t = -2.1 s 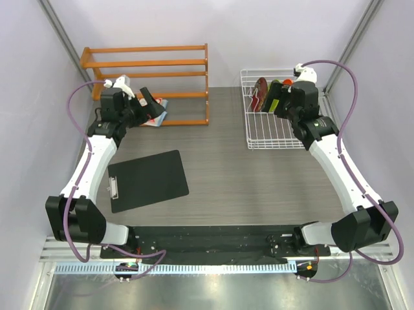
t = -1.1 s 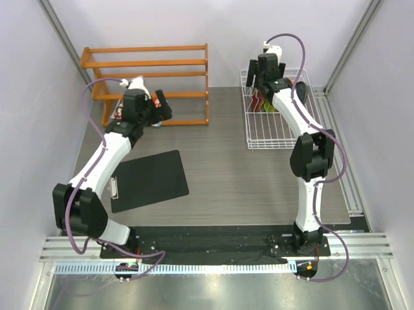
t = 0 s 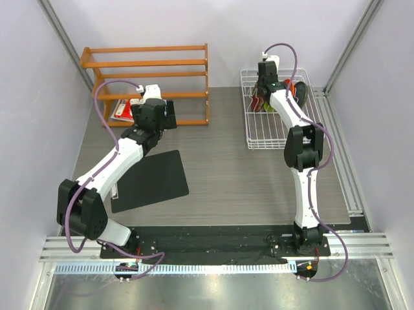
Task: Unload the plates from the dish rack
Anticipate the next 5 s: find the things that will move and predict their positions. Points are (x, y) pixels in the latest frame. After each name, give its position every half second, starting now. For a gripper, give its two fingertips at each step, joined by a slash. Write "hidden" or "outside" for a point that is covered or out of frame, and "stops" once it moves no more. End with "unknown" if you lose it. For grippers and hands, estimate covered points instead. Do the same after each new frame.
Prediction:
red floral plate: (259, 94) (258, 94) (258, 92) (261, 86) (249, 102) (228, 130) (217, 132) (217, 135) (208, 144) (202, 157) (200, 159)
robot's left gripper: (145, 120)/(169, 117) (145, 121)/(169, 117) (147, 122)/(170, 118) (152, 123)/(175, 120) (168, 132)/(189, 128) (187, 141)/(202, 136) (198, 135)/(206, 131) (202, 132)/(203, 132) (195, 138)/(196, 138) (189, 154)/(189, 154) (187, 154)/(188, 154)
robot's right gripper: (263, 90)/(268, 90) (266, 91)/(267, 91) (265, 89)/(265, 89) (271, 78)/(272, 78) (261, 98)/(262, 98) (241, 126)/(241, 126) (230, 129)/(230, 129) (227, 132)/(229, 133) (226, 134)/(234, 136) (234, 127)/(245, 130) (244, 126)/(255, 129)

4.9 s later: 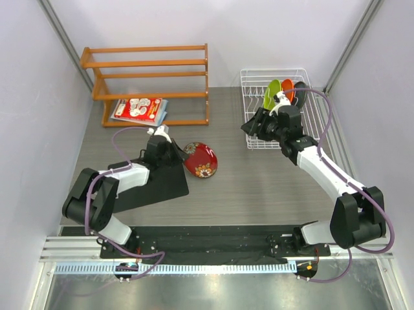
lime green plate: (272, 96) (272, 96) (272, 96) (272, 96) (272, 96) (272, 96) (272, 95) hidden (264, 92) (231, 126) (218, 137)
robot's left gripper: (187, 155)/(187, 155) (190, 149)/(190, 149) (188, 149)/(189, 148) (183, 153)/(188, 151) (168, 152)/(187, 147) (168, 136)/(188, 134) (169, 137)/(189, 135) (169, 138)/(189, 136) (171, 139)/(191, 137) (186, 142)/(202, 139) (200, 140)/(206, 138)
robot's right gripper: (243, 127)/(254, 129) (249, 126)/(260, 129) (250, 126)/(261, 129) (250, 127)/(261, 130) (267, 101)/(283, 105) (272, 92)/(286, 94) (280, 92)/(281, 92) (277, 88)/(278, 88) (280, 87)/(281, 87) (243, 131)/(244, 131) (230, 136)/(231, 137)

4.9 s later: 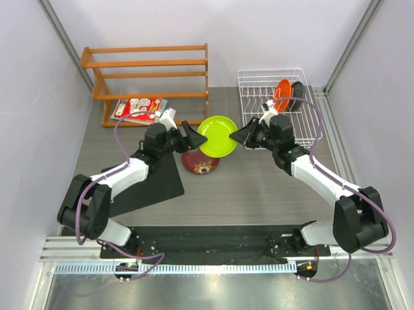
lime green plate: (218, 136) (217, 138) (203, 145) (200, 149) (202, 153) (203, 156) stops
orange plate: (282, 96) (282, 96) (282, 96) (282, 96) (282, 96) (282, 96) (282, 96) (282, 96) (282, 96) (280, 94) (283, 81)
robot's left gripper: (195, 141)/(206, 138) (204, 137)/(204, 137) (188, 144)/(188, 144) (189, 151)/(189, 150) (186, 153)/(192, 152) (177, 156)/(195, 151) (175, 136)/(195, 135) (171, 135)/(192, 135) (171, 135)/(192, 136) stops
robot's right gripper: (231, 135)/(232, 136) (227, 137)/(231, 140) (230, 134)/(244, 137) (231, 135)/(246, 138) (232, 136)/(248, 138) (247, 115)/(268, 118) (281, 86)/(302, 90) (281, 89)/(298, 91) (283, 92)/(290, 93) (285, 94)/(286, 94) (292, 84)/(293, 84)

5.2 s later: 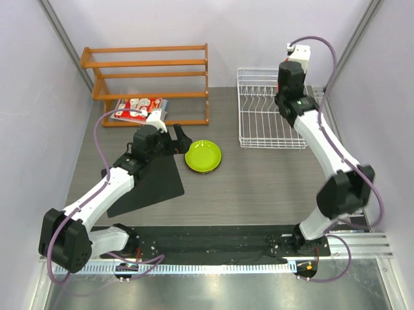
orange plate: (285, 76) (243, 124) (221, 140) (215, 143) (211, 147) (205, 150) (205, 150) (207, 154) stops
robot's left gripper: (171, 141)/(191, 140) (187, 140)/(203, 138) (195, 143)/(208, 140) (205, 137)/(205, 137) (199, 142)/(199, 142) (194, 145)/(194, 145) (191, 145)/(197, 144) (183, 148)/(201, 144) (179, 135)/(198, 134) (178, 135)/(197, 136) (179, 137)/(198, 137)
robot's right gripper: (292, 80)/(294, 81) (248, 134)/(249, 134) (231, 139)/(232, 139) (225, 142)/(227, 143) (226, 140)/(237, 145) (240, 133)/(251, 138) (245, 131)/(257, 135) (265, 109)/(283, 115) (287, 93)/(304, 98) (293, 91)/(306, 94) (298, 97)/(303, 97)

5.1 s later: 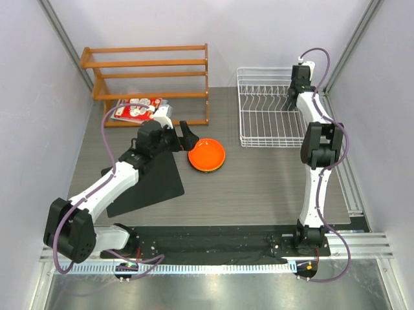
dark teal plate: (294, 96) (292, 96) hidden hidden (246, 124) (229, 141) (218, 143) (216, 143) (205, 150) stops
robot's left gripper: (179, 137)/(198, 138) (179, 138)/(198, 138) (179, 139)/(198, 139) (180, 139)/(199, 138) (186, 143)/(202, 141) (195, 144)/(209, 141) (207, 142)/(209, 141) (206, 139)/(207, 139) (195, 145)/(196, 145) (196, 148)/(198, 148) (196, 147)/(199, 147)
robot's right gripper: (299, 96)/(301, 96) (297, 95)/(299, 95) (303, 84)/(305, 84) (285, 92)/(288, 92) (256, 124)/(258, 124) (238, 144)/(240, 145) (227, 145)/(229, 145) (225, 144)/(228, 147) (230, 138)/(239, 140) (235, 136)/(245, 138) (235, 137)/(245, 139)

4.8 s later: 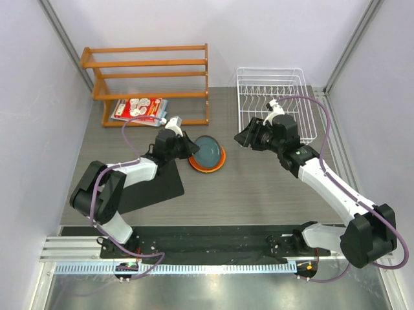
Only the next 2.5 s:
robot's left gripper: (197, 147)/(198, 147) (194, 149)/(200, 148) (189, 150)/(199, 149) (176, 142)/(195, 141) (147, 136)/(170, 134) (132, 149)/(156, 145)
robot's right gripper: (235, 137)/(245, 139) (235, 138)/(245, 140) (236, 139)/(246, 140) (242, 137)/(261, 139) (264, 159)/(286, 161) (276, 157)/(299, 162)

